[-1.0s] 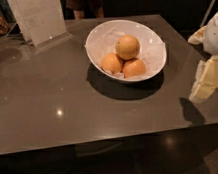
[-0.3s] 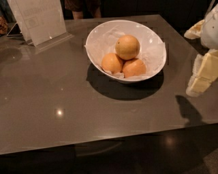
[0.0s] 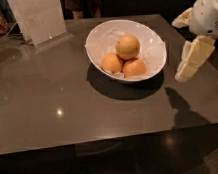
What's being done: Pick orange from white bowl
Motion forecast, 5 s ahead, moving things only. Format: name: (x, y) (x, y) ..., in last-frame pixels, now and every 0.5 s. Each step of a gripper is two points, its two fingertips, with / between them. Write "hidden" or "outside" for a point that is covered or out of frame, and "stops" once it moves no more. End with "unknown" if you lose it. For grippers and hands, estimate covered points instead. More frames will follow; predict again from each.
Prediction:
robot gripper: (180, 79)/(173, 24) (168, 63)/(160, 13) (162, 59)/(155, 12) (155, 57)/(149, 13) (145, 57)/(138, 17) (137, 58)/(132, 23) (134, 58)/(130, 28) (130, 59)/(128, 33) (129, 59)/(127, 35) stops

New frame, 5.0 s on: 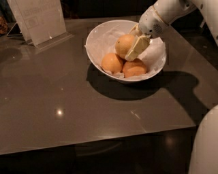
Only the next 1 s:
orange with dark spot: (127, 47) (142, 48) (156, 50)
robot gripper: (129, 59)/(127, 35) (142, 62)/(141, 37) (155, 65)/(155, 39)

